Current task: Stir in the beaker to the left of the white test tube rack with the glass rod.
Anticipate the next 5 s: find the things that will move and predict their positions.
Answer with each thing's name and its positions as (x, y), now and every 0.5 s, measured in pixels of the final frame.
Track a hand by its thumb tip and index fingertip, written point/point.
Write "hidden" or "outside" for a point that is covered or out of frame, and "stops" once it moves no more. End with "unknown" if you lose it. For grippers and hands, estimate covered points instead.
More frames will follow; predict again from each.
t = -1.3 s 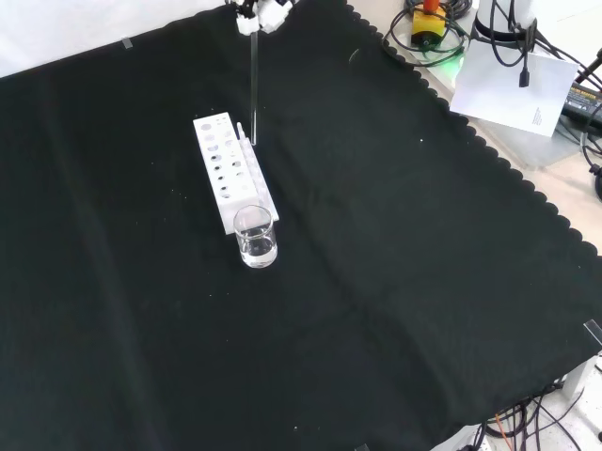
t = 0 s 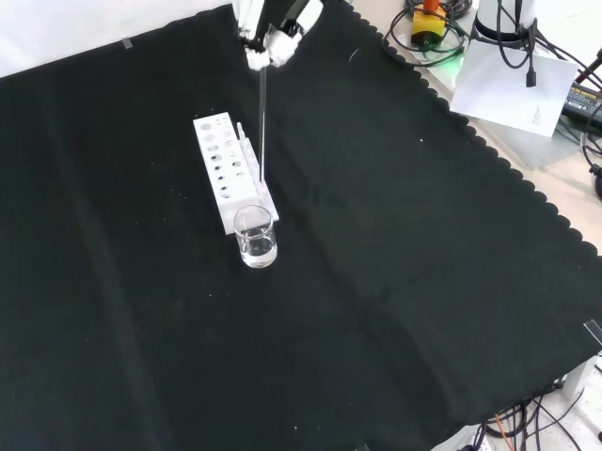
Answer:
glass rod: (262, 113) (251, 145) (242, 157) (242, 172) (251, 194) (259, 201) (257, 196) (256, 190) (261, 193) (257, 203) (245, 200)
white five-fingered robot hand: (274, 59)/(259, 62) (262, 90)/(246, 93) (252, 101)/(236, 105) (248, 122)/(233, 126) (256, 147)/(242, 152) (263, 156)/(249, 163) (262, 149)/(248, 156) (261, 143)/(247, 150) (268, 146)/(254, 153) (263, 159)/(249, 166) (250, 154)/(236, 161)

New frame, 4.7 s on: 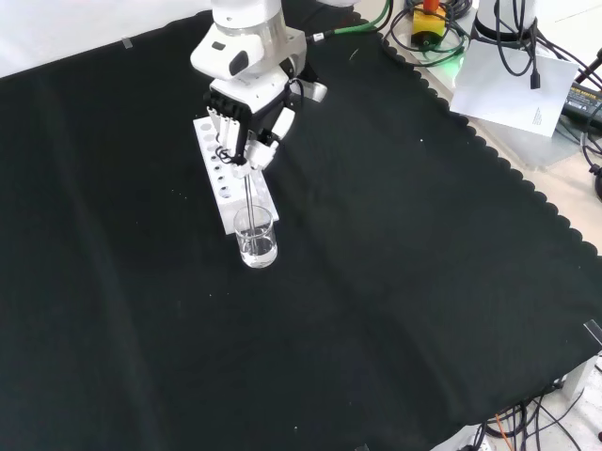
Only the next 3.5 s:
glass rod: (250, 206) (241, 195) (252, 194) (253, 204) (243, 198) (260, 194) (259, 206) (246, 195)
white five-fingered robot hand: (256, 163)/(242, 170) (246, 148)/(232, 155) (258, 148)/(244, 155) (261, 162)/(246, 169) (249, 152)/(235, 158) (266, 148)/(252, 155) (266, 163)/(252, 170) (252, 149)/(238, 156)

